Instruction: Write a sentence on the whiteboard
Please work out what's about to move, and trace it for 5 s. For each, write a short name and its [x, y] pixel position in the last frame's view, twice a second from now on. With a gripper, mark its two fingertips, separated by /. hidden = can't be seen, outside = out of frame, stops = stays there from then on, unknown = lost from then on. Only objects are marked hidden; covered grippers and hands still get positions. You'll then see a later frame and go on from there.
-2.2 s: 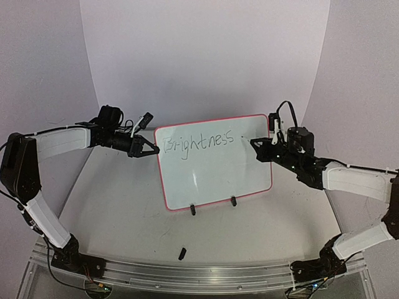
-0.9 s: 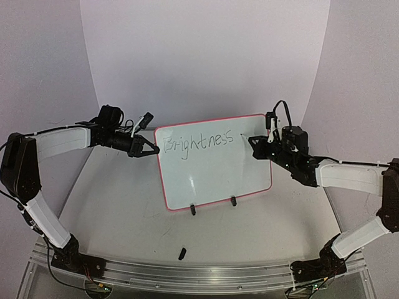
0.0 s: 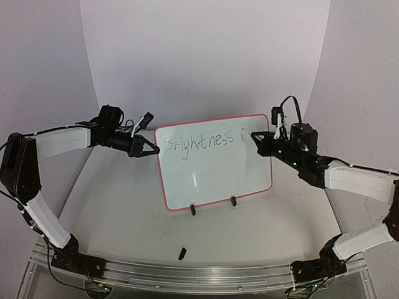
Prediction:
white marker pen: [253, 135] [250, 135] [256, 134] [258, 139] [256, 145] [254, 143] [255, 139] [256, 140] [258, 142] [254, 145] [211, 161]
right gripper: [251, 135]/[252, 133] [247, 135]/[249, 133] [253, 134]/[255, 132] [255, 139]/[257, 137] [253, 145]/[254, 142] [251, 143]/[252, 140] [252, 139]/[254, 136] [254, 140]/[255, 138] [256, 142]/[257, 140] [252, 145]/[253, 142] [209, 162]/[210, 159]

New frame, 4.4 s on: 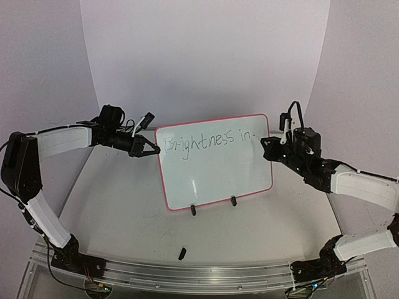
white marker pen: [263, 141] [220, 158] [187, 172] [184, 177] [187, 179] [190, 175] [189, 174] [188, 177] [186, 189] [190, 180] [193, 177]
right gripper: [261, 141]/[262, 139] [217, 158]/[218, 156] [184, 172]/[185, 170] [181, 178]/[183, 175] [184, 180]/[185, 177] [188, 175]/[189, 173] [186, 175]/[187, 172] [185, 177]/[186, 175] [184, 190]/[184, 187] [187, 181]/[188, 179] [191, 178]/[191, 175]

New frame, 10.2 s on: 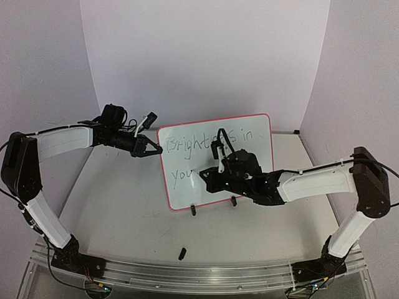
white marker pen: [201, 174] [203, 178] [205, 173] [204, 172] [203, 171] [205, 174] [206, 177] [206, 175] [207, 172] [212, 171] [220, 168]
right gripper: [199, 174]/[200, 172] [200, 179]/[201, 176] [202, 174]/[203, 171] [202, 172]/[203, 170] [201, 172]/[203, 169] [202, 175]/[204, 172] [203, 178]/[204, 175] [203, 176]/[204, 173] [205, 172]/[206, 170] [209, 171]/[211, 168] [217, 169]/[219, 166]

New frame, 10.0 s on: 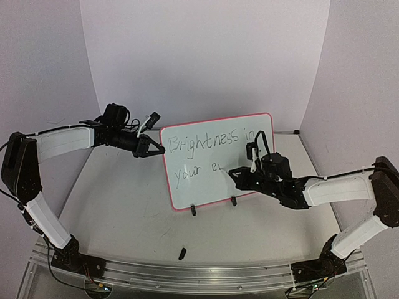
white marker pen: [231, 173] [233, 167] [231, 171] [228, 179] [227, 177] [233, 169] [234, 169] [235, 169] [237, 168] [237, 166] [235, 165]
right gripper: [228, 173]/[229, 171] [231, 167]/[232, 165] [228, 172]/[230, 169] [225, 180]/[227, 178] [225, 178]/[226, 175] [230, 169]/[231, 167] [232, 169]/[233, 167] [233, 169]/[235, 167] [234, 168]/[236, 166] [235, 167]/[236, 165] [232, 165]/[233, 163]

